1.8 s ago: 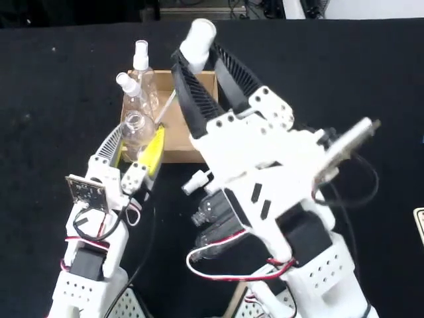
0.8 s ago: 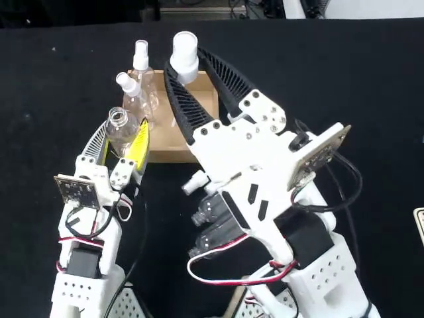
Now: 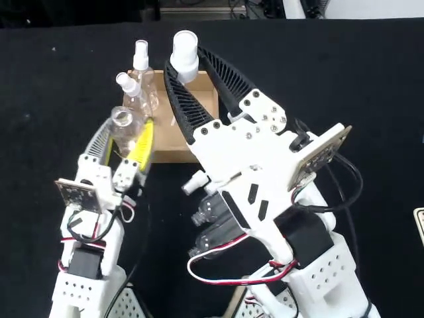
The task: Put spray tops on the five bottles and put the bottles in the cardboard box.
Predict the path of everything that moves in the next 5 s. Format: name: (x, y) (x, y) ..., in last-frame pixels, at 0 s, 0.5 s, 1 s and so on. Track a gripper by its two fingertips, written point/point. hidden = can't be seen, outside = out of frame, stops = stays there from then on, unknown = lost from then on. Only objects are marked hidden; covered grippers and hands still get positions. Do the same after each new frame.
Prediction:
clear plastic bottle: (128, 131) (143, 135) (143, 135) (148, 137) (152, 139) (166, 148) stops
white spray top: (184, 64) (185, 62) (185, 62) (180, 64) (175, 66) (172, 69) (171, 69) (157, 68) (170, 62) (169, 67) (158, 74)
left gripper: (111, 118)/(150, 119) (128, 121)/(167, 124) (128, 121)/(167, 124) (133, 122)/(172, 128) (139, 123)/(177, 133) (156, 132)/(191, 150) (156, 133)/(191, 150) (154, 133)/(189, 148) stops
right gripper: (167, 61)/(197, 46) (168, 58)/(199, 44) (168, 58)/(199, 44) (163, 61)/(195, 46) (159, 64)/(190, 49) (155, 66)/(186, 51) (155, 66)/(186, 51) (140, 66)/(167, 49) (154, 58)/(182, 44) (154, 65)/(180, 50) (142, 73)/(168, 56)

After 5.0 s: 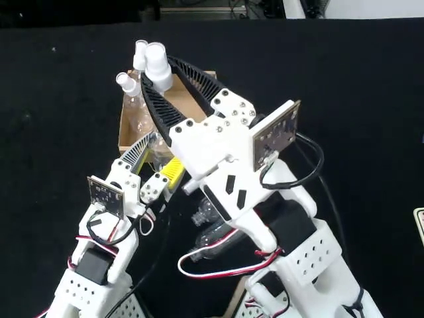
clear plastic bottle: (165, 149) (165, 149) (139, 136) (139, 136) (139, 136) (139, 136) (127, 134) (108, 132) hidden hidden hidden
white spray top: (158, 74) (147, 76) (127, 89) (128, 99) (129, 110) (130, 117) (117, 114) (97, 110) hidden hidden hidden
left gripper: (152, 132)/(187, 147) (152, 132)/(187, 147) (124, 123)/(163, 124) (124, 123)/(163, 124) (124, 123)/(163, 124) (124, 122)/(163, 124) (109, 120)/(151, 119) (76, 123)/(113, 117) (44, 139)/(66, 127) (13, 155)/(19, 138) (0, 167)/(5, 150)
right gripper: (142, 73)/(168, 56) (131, 76)/(153, 60) (110, 92)/(131, 72) (120, 88)/(138, 71) (130, 84)/(144, 69) (168, 78)/(183, 65) (227, 93)/(239, 86) (241, 126)/(245, 126) (238, 131)/(243, 131) (236, 135)/(240, 135) (234, 137)/(239, 137)

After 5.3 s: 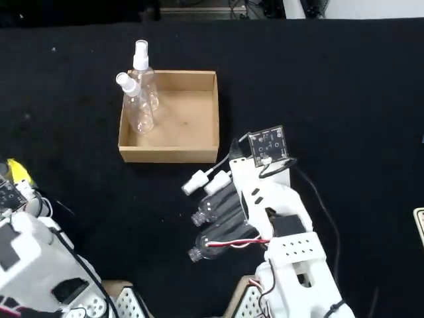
clear plastic bottle: (1, 171) hidden hidden (1, 181) hidden hidden hidden hidden hidden hidden (9, 176)
left gripper: (0, 174)/(9, 159) (0, 181)/(0, 163) (0, 177)/(5, 163) (0, 173)/(8, 159) (0, 171)/(1, 156) (0, 175)/(0, 159) (0, 172)/(0, 157) (0, 169)/(1, 155) (0, 170)/(4, 157) (0, 173)/(1, 158) (0, 165)/(12, 153)

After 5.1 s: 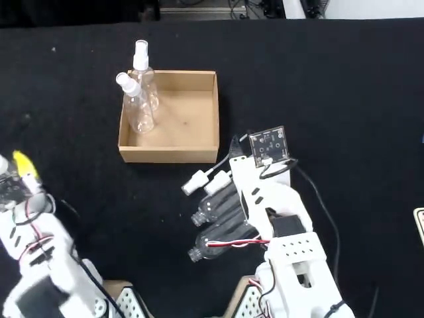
clear plastic bottle: (9, 176) (57, 158) (105, 140) (111, 132) (117, 125) (123, 119) (129, 114) (134, 109) (135, 114) (136, 119) (137, 124)
white spray top: (1, 164) (50, 145) (98, 126) (104, 118) (110, 109) (116, 102) (120, 96) (125, 89) (127, 95) (128, 101) (130, 107)
left gripper: (0, 163)/(15, 152) (42, 141)/(71, 134) (85, 120)/(127, 117) (92, 113)/(133, 110) (99, 107)/(140, 103) (105, 101)/(145, 99) (111, 97)/(148, 97) (117, 93)/(151, 94) (118, 98)/(152, 99) (120, 102)/(153, 103) (121, 107)/(154, 108)

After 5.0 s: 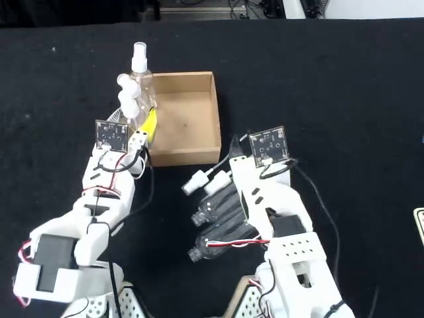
clear plastic bottle: (137, 124) (140, 128) (136, 129) (136, 131) (137, 132) hidden hidden (137, 133) stops
left gripper: (121, 107)/(154, 108) (124, 111)/(158, 112) (119, 111)/(155, 112) (119, 111)/(162, 116) (114, 100)/(164, 107) (132, 104)/(186, 122) (159, 131)/(207, 155) (179, 162)/(216, 185) (187, 166)/(203, 176) stops
right gripper: (235, 136)/(238, 136) (235, 136)/(238, 136) (235, 136)/(238, 136) (235, 136)/(238, 136) (235, 136)/(238, 136) (235, 136)/(238, 136) (235, 136)/(238, 136) (235, 136)/(238, 136) (235, 136)/(238, 136) (233, 151)/(237, 150) (231, 167)/(235, 164)

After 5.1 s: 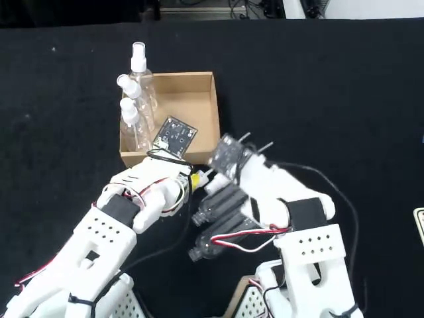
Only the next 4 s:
left gripper: (187, 166)/(203, 176) (187, 167)/(202, 177) (187, 168)/(202, 178) (156, 160)/(172, 165) (105, 145)/(123, 141) (54, 130)/(75, 118) (44, 127)/(65, 113) stops
right gripper: (231, 170)/(235, 167) (240, 170)/(245, 168) (250, 170)/(256, 168) (243, 178)/(249, 175) (225, 190)/(230, 187) (206, 202)/(212, 198) (213, 202)/(220, 196) (229, 190)/(239, 184) (219, 208)/(232, 195)

